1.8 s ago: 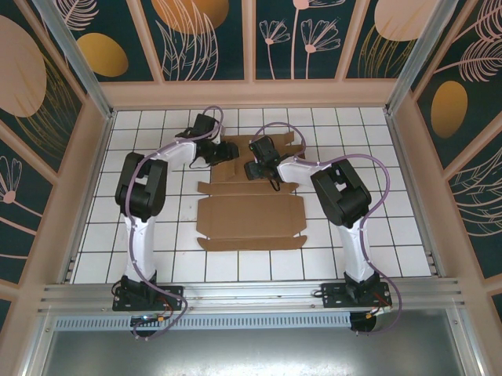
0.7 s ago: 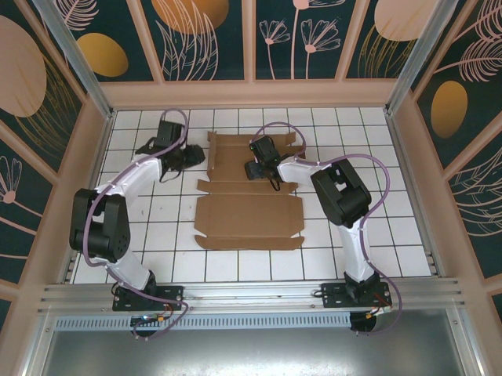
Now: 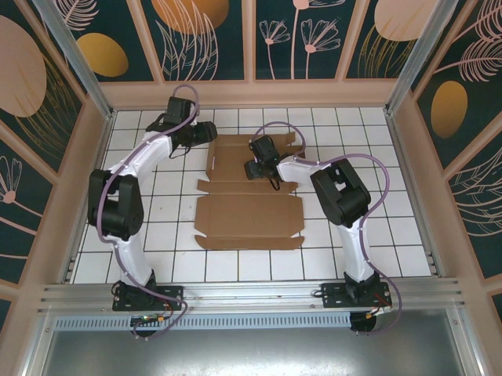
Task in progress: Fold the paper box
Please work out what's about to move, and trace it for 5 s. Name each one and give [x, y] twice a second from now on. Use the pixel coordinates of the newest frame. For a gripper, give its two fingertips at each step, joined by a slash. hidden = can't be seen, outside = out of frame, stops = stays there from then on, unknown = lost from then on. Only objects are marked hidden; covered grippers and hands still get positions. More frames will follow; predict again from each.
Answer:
robot's left gripper: [200, 137]/[213, 133] [199, 148]/[206, 147] [195, 151]/[196, 151] [197, 156]/[198, 156] [203, 156]/[206, 156] [178, 153]/[195, 147] [194, 185]/[205, 180] [197, 186]/[209, 180] [215, 179]/[227, 175] [213, 172]/[225, 168] [219, 146]/[226, 144]

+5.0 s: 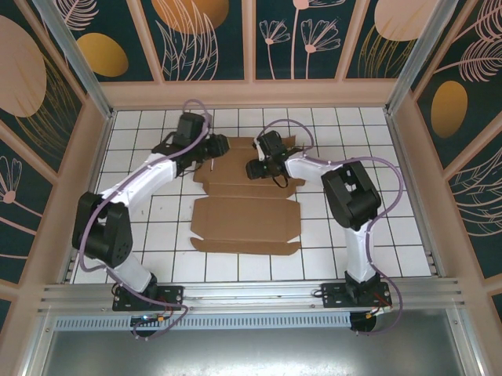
brown cardboard box: [248, 195] [248, 195] [247, 193] [245, 192] [245, 194] [245, 196] [245, 199] [245, 204] [245, 204] [243, 204] [240, 200]
robot's left gripper: [218, 146]/[225, 144] [241, 172]/[241, 172] [242, 176]/[242, 176] [239, 173]/[239, 173] [228, 145]/[240, 137] [234, 138]/[244, 122] [234, 145]/[242, 131] [229, 161]/[236, 149] [228, 165]/[236, 154] [227, 159]/[236, 147] [225, 155]/[236, 140]
robot's right gripper: [251, 171]/[264, 169] [290, 132]/[303, 134] [286, 139]/[297, 140] [294, 144]/[295, 144] [296, 139]/[297, 139] [290, 138]/[292, 138] [291, 139]/[294, 138] [291, 123]/[299, 121] [289, 146]/[298, 146] [289, 146]/[290, 146] [294, 153]/[295, 153]

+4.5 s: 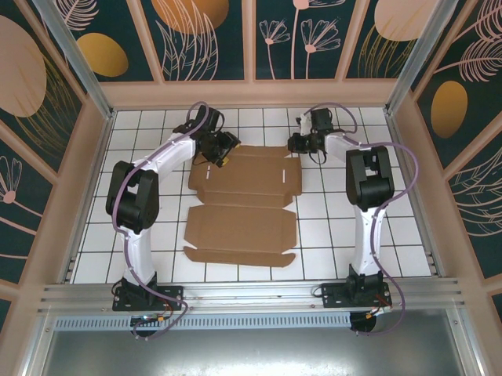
brown cardboard box: [243, 204] [240, 200] [237, 196] [233, 193] [224, 193] [218, 192] [220, 177] [220, 172] [223, 168] [224, 166] [224, 164]
robot's left gripper: [227, 159]/[236, 146] [225, 155]/[236, 140] [227, 140]/[239, 124] [228, 136]/[233, 128] [230, 136]/[230, 136] [222, 134]/[223, 133] [215, 128]/[215, 128] [202, 135]/[202, 134] [206, 136]/[206, 136] [207, 135]/[207, 135] [209, 128]/[209, 128]
robot's right gripper: [289, 146]/[290, 146] [294, 153]/[294, 153] [288, 143]/[289, 142] [286, 143]/[287, 142] [282, 149]/[292, 140] [270, 132]/[273, 130] [230, 206]/[230, 206] [246, 196]/[246, 196] [260, 186]/[261, 185] [271, 150]/[277, 149] [268, 120]/[279, 125]

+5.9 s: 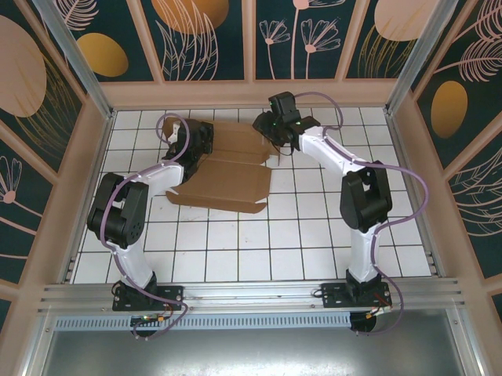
robot's right gripper: [258, 125]/[268, 133] [256, 123]/[265, 131] [254, 122]/[261, 129] [251, 119]/[258, 125] [272, 129]/[278, 132] [267, 144]/[268, 145] [276, 143]/[277, 143] [256, 149]/[259, 149] [282, 127]/[286, 127] [291, 129]/[299, 125] [277, 131]/[282, 126]

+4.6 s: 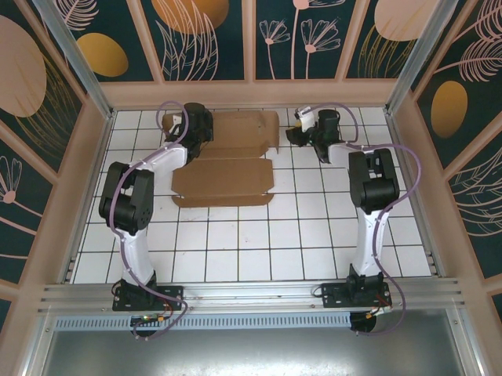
brown cardboard box: [222, 157] [221, 162] [220, 168] [219, 168] [218, 168] [221, 170] [226, 169] [233, 170] [240, 172] [248, 175] [248, 180]
robot's left gripper: [208, 118]/[208, 117] [210, 119]/[210, 119] [212, 120]/[212, 120] [213, 121]/[213, 121] [212, 126]/[212, 126] [214, 133]/[214, 133] [216, 136]/[216, 136] [217, 133]/[217, 133] [220, 145]/[222, 131] [213, 140]/[224, 131] [207, 137]/[222, 131]
robot's right gripper: [288, 130]/[296, 125] [274, 133]/[279, 127] [263, 144]/[269, 135] [259, 150]/[266, 141] [258, 154]/[269, 145] [262, 154]/[276, 145] [268, 146]/[274, 143] [270, 132]/[272, 132] [274, 137]/[276, 137] [288, 146]/[290, 145] [289, 151]/[291, 151]

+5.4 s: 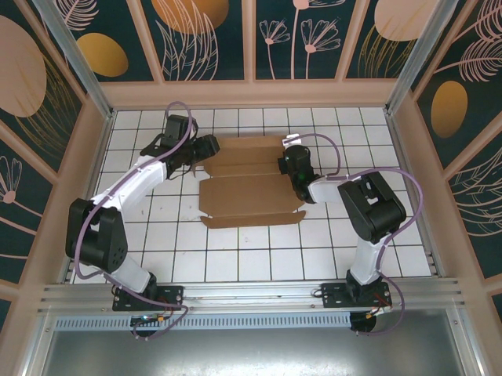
robot's left gripper: [200, 151]/[214, 145] [210, 147]/[218, 143] [202, 148]/[211, 142] [214, 173]/[214, 173] [195, 167]/[196, 167] [206, 170]/[206, 170] [211, 171]/[212, 171] [164, 144]/[170, 140] [175, 157]/[182, 153] [186, 160]/[194, 157] [186, 157]/[195, 154]

